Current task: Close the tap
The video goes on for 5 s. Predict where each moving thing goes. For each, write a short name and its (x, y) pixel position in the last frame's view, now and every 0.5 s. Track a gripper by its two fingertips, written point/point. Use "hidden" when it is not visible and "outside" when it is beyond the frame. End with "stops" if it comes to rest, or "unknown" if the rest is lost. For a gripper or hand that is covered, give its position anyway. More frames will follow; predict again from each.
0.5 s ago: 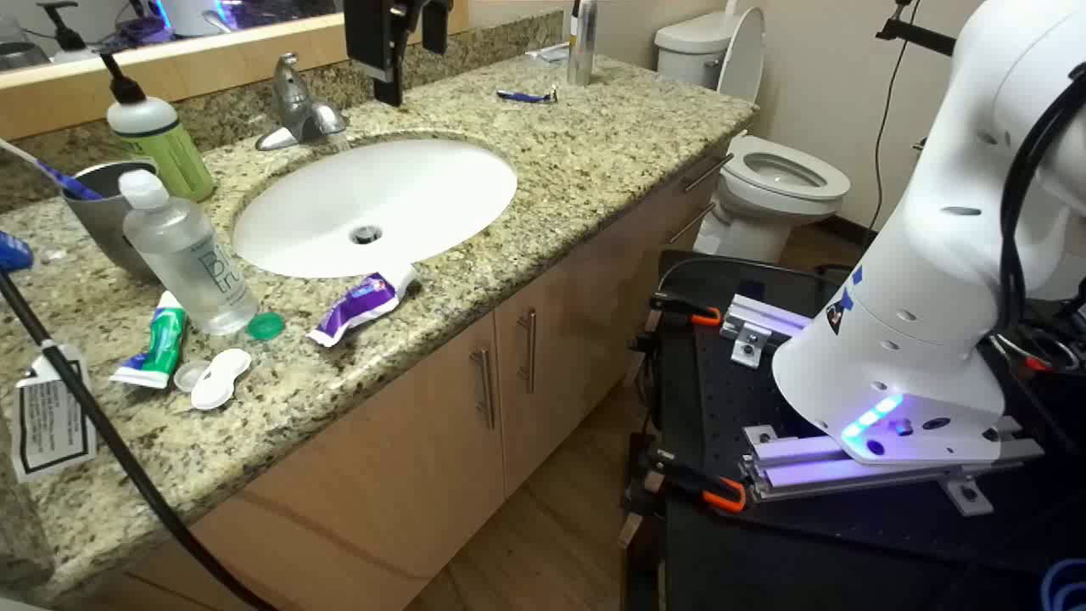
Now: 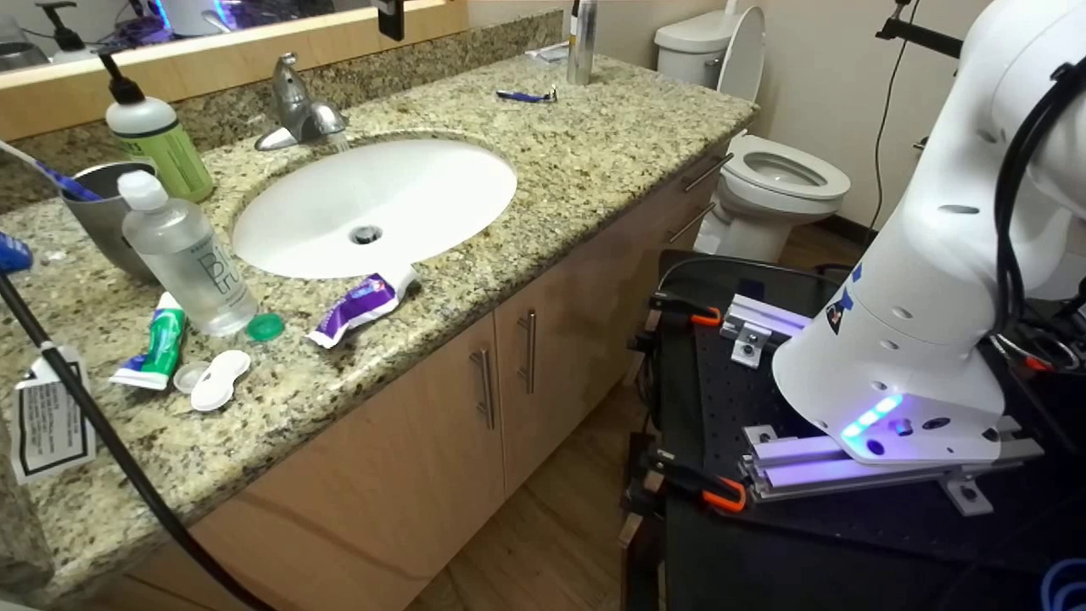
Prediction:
black robot gripper: (392, 39)/(440, 0) (370, 24)/(427, 2) (349, 10)/(415, 4) (311, 13)/(385, 21) (270, 44)/(344, 57) (270, 55)/(342, 68) (265, 48)/(338, 62) (256, 10)/(334, 25) (277, 20)/(352, 34) (290, 43)/(360, 52) (300, 68)/(366, 68)

